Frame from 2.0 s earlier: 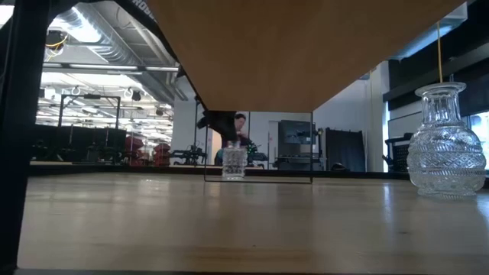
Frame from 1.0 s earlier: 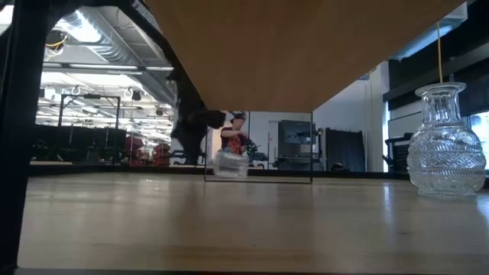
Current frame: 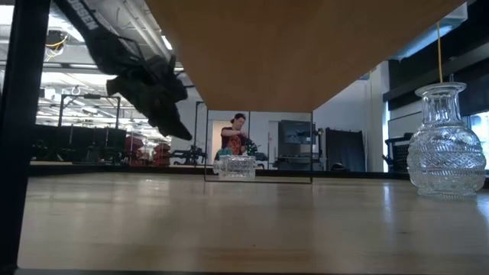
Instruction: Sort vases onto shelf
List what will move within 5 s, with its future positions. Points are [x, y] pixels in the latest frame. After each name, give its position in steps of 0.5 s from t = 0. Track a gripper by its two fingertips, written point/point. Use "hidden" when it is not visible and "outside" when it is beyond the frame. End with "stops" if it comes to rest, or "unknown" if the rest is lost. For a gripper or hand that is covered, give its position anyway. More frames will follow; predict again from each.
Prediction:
robot's left gripper: [190, 137]/[190, 137] [209, 154]/[209, 152] [213, 159]/[213, 159] [213, 164]/[214, 165] [216, 166]/[216, 164] [220, 162]/[222, 161] [225, 156]/[226, 156] [225, 164]/[225, 165] [227, 163]/[228, 164] [228, 162]/[229, 163] [218, 168]/[219, 168]

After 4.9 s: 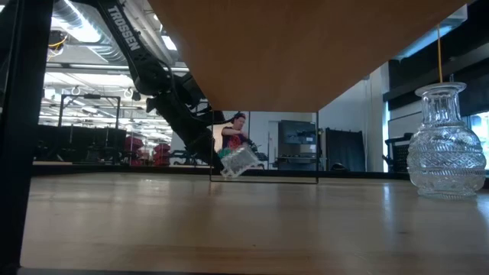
square glass vase: [239, 162] [227, 164] [226, 167] [227, 167] [229, 167] stops
robot's left gripper: [222, 165]/[223, 166] [209, 174]/[209, 174] [193, 168]/[193, 168] [203, 145]/[204, 145] [207, 159]/[212, 151] [212, 155]/[217, 145] [211, 165]/[219, 153] [216, 165]/[223, 155] [216, 164]/[223, 156] [216, 169]/[223, 161] [216, 169]/[223, 161]

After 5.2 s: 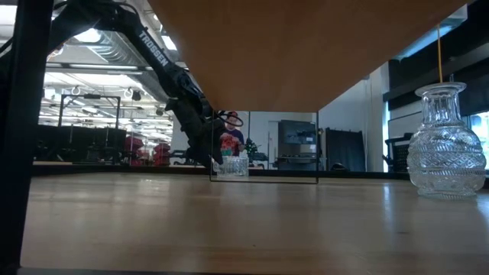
square glass vase: [231, 167] [231, 167] [228, 164] [199, 147] [165, 133] [116, 129] [66, 125] [47, 132] [43, 145] [43, 153] [40, 154]
robot's left gripper: [216, 169]/[223, 161] [218, 167]/[222, 163] [212, 169]/[215, 166] [195, 159]/[198, 156] [152, 116]/[154, 112] [109, 88]/[109, 83] [48, 95]/[43, 90] [34, 98]/[30, 92] [33, 106]/[28, 98] [45, 106]/[37, 93] [108, 31]/[116, 13]

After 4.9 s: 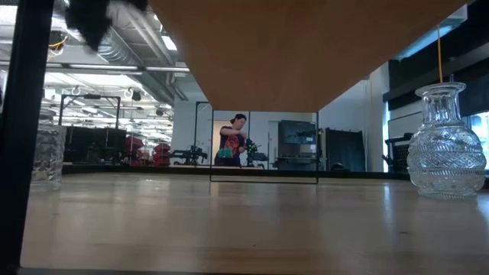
square glass vase: [40, 154] [40, 154] [40, 154] [40, 154] [42, 153] [28, 153] hidden hidden hidden hidden hidden
robot's left gripper: [89, 57]/[91, 41] [60, 16]/outside outside outside [37, 120]/[53, 112] [27, 161]/[46, 168] [11, 165]/[21, 175] [12, 130]/[16, 132] [46, 42]/[59, 10] outside outside

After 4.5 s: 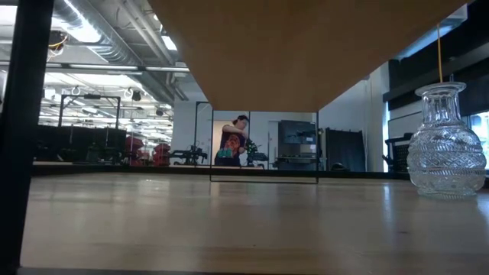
round glass vase: [445, 147] [445, 147] [445, 147] [445, 147] [445, 147] [445, 147] [445, 147] [446, 147] [449, 147] [444, 112] [433, 53]
robot's left gripper: outside outside [239, 17]/outside [238, 23]/outside [232, 2]/outside outside [119, 9]/outside [82, 28]/[79, 8] [81, 23]/[79, 2] [84, 25]/[83, 4] [100, 31]/[102, 15]
robot's right gripper: outside outside outside outside outside outside outside [431, 31]/[449, 36] [445, 68]/[466, 72] [433, 79]/[436, 79] outside

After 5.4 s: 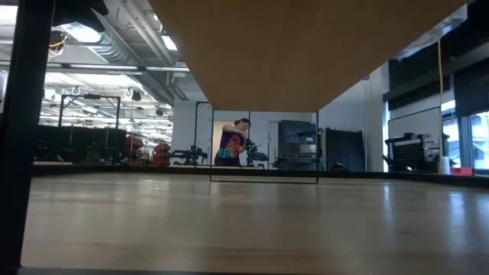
robot's left gripper: [104, 31]/[106, 16] [101, 31]/[103, 15] [100, 31]/[102, 15] [112, 9]/outside [152, 20]/[150, 5] [178, 11]/[177, 1] [180, 12]/[179, 2] [182, 14]/[182, 4] [181, 15]/[180, 5] stops

